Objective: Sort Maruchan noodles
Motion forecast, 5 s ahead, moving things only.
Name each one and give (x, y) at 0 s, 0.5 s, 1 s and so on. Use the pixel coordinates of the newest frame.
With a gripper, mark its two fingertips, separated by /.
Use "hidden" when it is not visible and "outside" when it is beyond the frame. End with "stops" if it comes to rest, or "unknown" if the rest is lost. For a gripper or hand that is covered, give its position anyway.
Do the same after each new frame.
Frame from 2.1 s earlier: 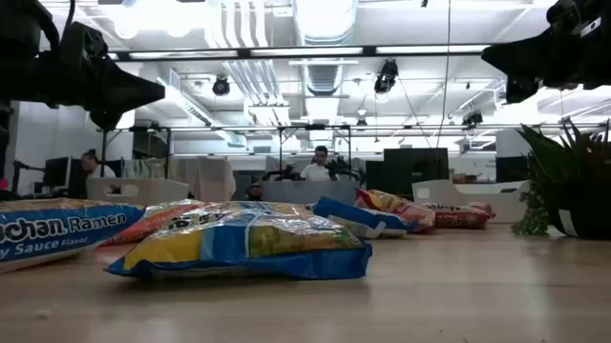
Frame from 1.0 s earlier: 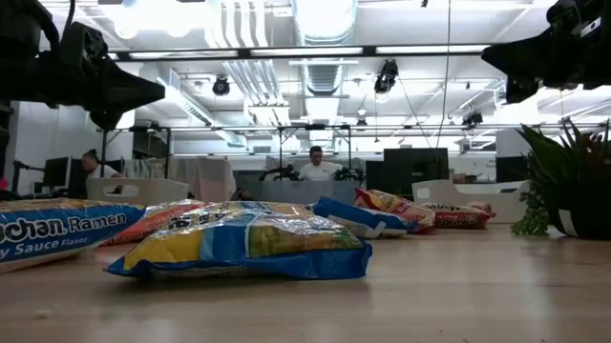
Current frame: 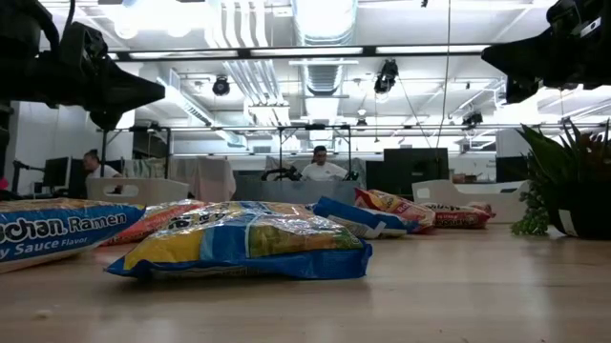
robot's left gripper: (164, 95)/(164, 93) (164, 95)/(164, 93) (164, 96)/(164, 93) (164, 95)/(164, 93) (164, 96)/(164, 93) (163, 92)/(162, 88) (165, 89)/(164, 84) (171, 47)/(170, 42) (192, 25)/(190, 20) (244, 62)/(244, 59) (252, 129)/(252, 130)
robot's right gripper: (482, 66)/(482, 66) (485, 87)/(485, 87) (488, 105)/(488, 105) (488, 105)/(488, 105) (479, 108)/(479, 108) (479, 107)/(479, 108) (474, 95)/(474, 95) (459, 79)/(460, 79) (438, 73)/(438, 73) (405, 73)/(405, 73) (368, 85)/(369, 86)

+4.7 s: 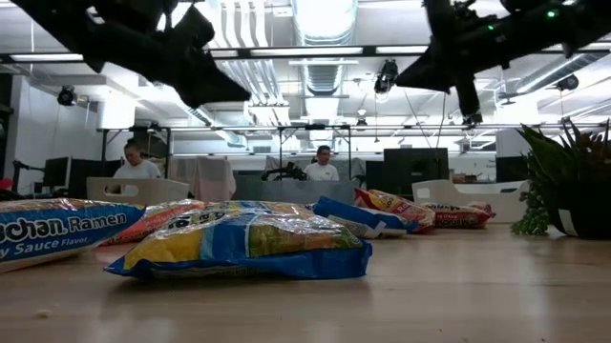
pink ramen packet: (394, 211) (394, 211) (394, 211) (394, 211) (394, 211) (390, 205) (384, 197) (360, 194) (325, 195) (305, 196) (305, 196)
robot's left gripper: (249, 99)/(249, 98) (253, 135)/(252, 135) (254, 158)/(252, 159) (245, 186)/(244, 187) (234, 192)/(233, 193) (231, 193)/(230, 193) (240, 142)/(240, 143) (214, 65)/(215, 64) (202, 61)/(202, 61) (217, 96)/(217, 96) (258, 146)/(259, 147)
robot's right gripper: (393, 80)/(393, 80) (347, 73)/(351, 80) (347, 99)/(364, 113) (383, 161)/(389, 165) (379, 191)/(383, 193) (373, 212)/(377, 215) (370, 200)/(370, 200) (334, 128)/(334, 128) (311, 92)/(311, 92) (348, 139)/(355, 141) (344, 174)/(365, 186)

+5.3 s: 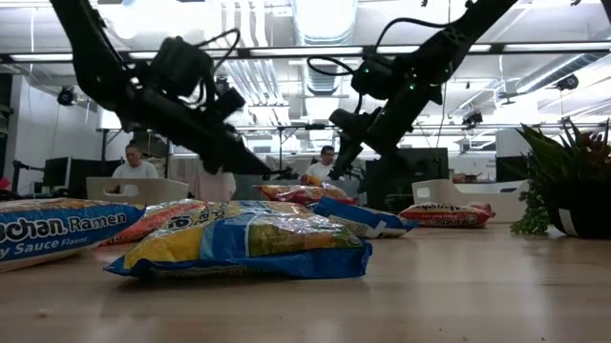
pink ramen packet: (305, 196) (310, 195) (307, 187) (305, 178) (295, 142) (289, 107) (310, 137) (332, 167) (344, 185) stops
robot's left gripper: (269, 172)/(270, 173) (279, 201)/(280, 203) (275, 206)/(275, 208) (271, 197)/(272, 198) (243, 133)/(244, 134) (212, 84)/(212, 84) (210, 77)/(210, 77) (212, 84)/(212, 84) (213, 86)/(213, 86) (218, 120)/(218, 120) (231, 141)/(231, 139)
robot's right gripper: (334, 176)/(355, 190) (317, 192)/(336, 207) (296, 174)/(310, 192) (301, 177)/(301, 178) (295, 129)/(296, 130) (294, 94)/(295, 95) (336, 152)/(337, 152) (339, 172)/(342, 173) (343, 156)/(356, 159) (336, 122)/(345, 127) (355, 64)/(354, 70)

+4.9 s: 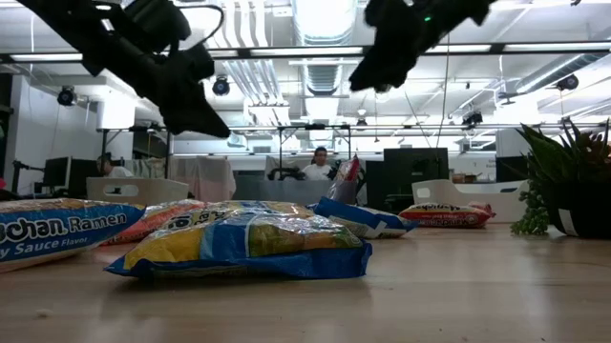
robot's left gripper: (228, 136)/(228, 134) (226, 159)/(230, 154) (211, 186)/(211, 184) (212, 186)/(214, 186) (215, 202)/(220, 202) (211, 215)/(218, 214) (214, 214)/(216, 214) (235, 189)/(235, 189) (227, 165)/(227, 164) (219, 219)/(226, 219) (223, 214)/(224, 214)
robot's right gripper: (351, 79)/(351, 86) (387, 15)/(382, 21) (403, 13)/(398, 19) (403, 13)/(398, 19) (403, 13)/(398, 19) (403, 12)/(398, 18) (403, 12)/(398, 18) (401, 17)/(397, 23) stops

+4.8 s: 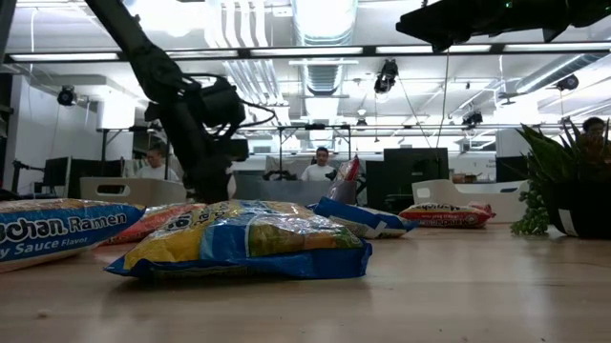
blue ramen packet: (212, 212) (224, 168) (166, 181) (131, 192) (129, 198) stops
orange ramen packet: hidden hidden hidden hidden hidden hidden hidden hidden (300, 203) (335, 192) (384, 193)
robot's left gripper: (222, 226)/(226, 226) (227, 162)/(227, 161) (148, 139)/(149, 139) (144, 146)/(154, 158) (222, 118)/(218, 108) (246, 156)/(247, 155) (260, 212)/(261, 214) (262, 230)/(264, 232) (266, 227)/(268, 230) (257, 180)/(257, 182) (249, 109)/(250, 109)
robot's right gripper: (401, 17)/(397, 23) (401, 17)/(397, 23) (401, 17)/(397, 23) (401, 18)/(397, 24) (394, 49)/(398, 57) (361, 109)/(368, 119) (343, 174)/(360, 185) (318, 211)/(343, 224) (289, 194)/(298, 204) (319, 152)/(319, 152) (400, 99)/(400, 99)

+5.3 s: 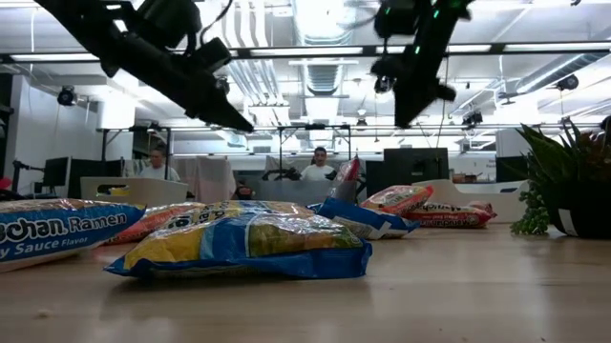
orange ramen packet: (396, 201) (393, 203) (409, 179) (437, 135) (486, 172) (499, 191) stops
blue ramen packet: (364, 219) (364, 219) (364, 219) (364, 219) (364, 219) (364, 219) (364, 219) (364, 219) (364, 218) (367, 215) (338, 197)
robot's left gripper: (251, 129)/(251, 129) (253, 132)/(254, 132) (256, 126)/(257, 126) (254, 114)/(255, 114) (252, 115)/(253, 115) (256, 114)/(256, 113) (284, 148)/(288, 140) (310, 194)/(319, 181) (312, 209)/(320, 196) (327, 225)/(335, 216) (328, 194)/(328, 194)
robot's right gripper: (397, 130)/(400, 130) (385, 199)/(402, 198) (378, 212)/(379, 212) (422, 123)/(422, 123) (471, 143)/(476, 142) (436, 123)/(449, 122) (380, 62)/(386, 68) (391, 41)/(396, 47) (401, 9)/(403, 15) stops

